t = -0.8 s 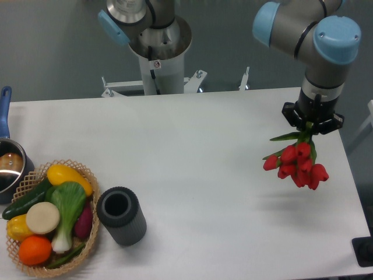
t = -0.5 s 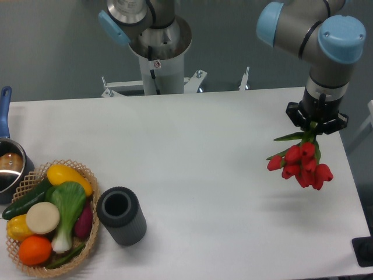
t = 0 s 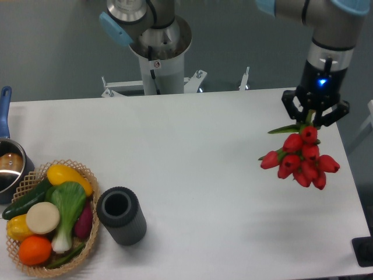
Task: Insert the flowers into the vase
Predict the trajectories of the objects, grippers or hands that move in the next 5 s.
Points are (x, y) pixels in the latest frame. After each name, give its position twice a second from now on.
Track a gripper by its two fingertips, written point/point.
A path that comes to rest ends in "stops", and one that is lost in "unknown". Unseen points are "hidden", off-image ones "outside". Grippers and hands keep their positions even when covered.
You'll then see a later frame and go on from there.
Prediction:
red tulip bouquet: (302, 155) (253, 168) (177, 188) (135, 177) (117, 174) (105, 187) (99, 196) (98, 201) (97, 205) (97, 204) (96, 198)
gripper: (307, 133)/(307, 133) (254, 159)/(254, 159) (191, 188)/(191, 188) (147, 182)/(147, 182) (127, 180)/(127, 180) (112, 191)/(112, 191) (105, 201)/(105, 201) (103, 204)/(103, 204) (107, 207)/(106, 206) (109, 209)/(104, 199) (123, 211)/(103, 177)

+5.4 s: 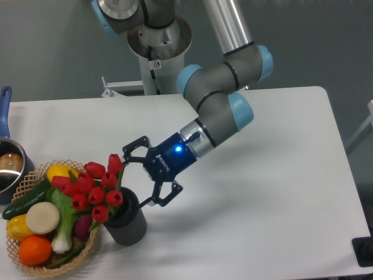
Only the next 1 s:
gripper: (135, 208)/(114, 175) (173, 190)/(146, 160) (235, 186)/(201, 165)

